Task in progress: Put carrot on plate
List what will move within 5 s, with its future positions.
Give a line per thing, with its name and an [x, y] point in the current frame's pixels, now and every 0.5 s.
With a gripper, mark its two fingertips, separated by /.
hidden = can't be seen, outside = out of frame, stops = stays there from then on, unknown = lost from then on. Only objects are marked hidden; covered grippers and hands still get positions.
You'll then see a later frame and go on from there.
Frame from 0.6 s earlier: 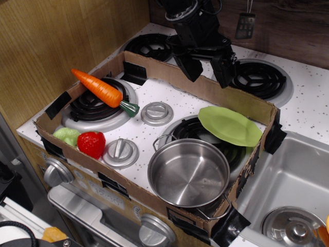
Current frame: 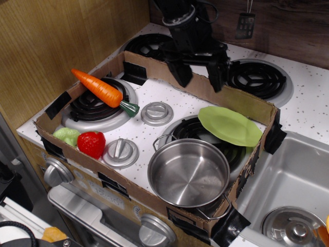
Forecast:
orange toy carrot: [105, 93] [105, 93] [105, 93] [105, 93] [105, 93] [106, 93] [107, 90] [114, 73] [145, 65] [194, 71] [246, 86]
black robot gripper: [184, 86]/[217, 92] [154, 80]/[187, 76] [125, 73]/[157, 61] [107, 77]/[137, 62] [98, 89]/[122, 73] [88, 100]/[107, 84] [88, 98]/[103, 83] [96, 82]/[110, 67] [126, 74]/[141, 58] [172, 79]/[189, 63] [220, 94]/[238, 78]

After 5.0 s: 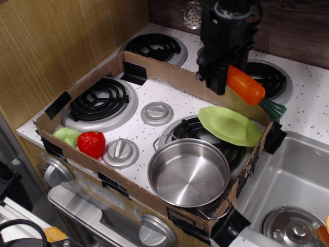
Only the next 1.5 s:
orange toy carrot: [246, 86] [246, 99] [246, 111] [246, 121]
black robot gripper: [220, 94]/[238, 78] [223, 104]/[242, 88] [226, 113]/[246, 98] [229, 120]/[249, 107]

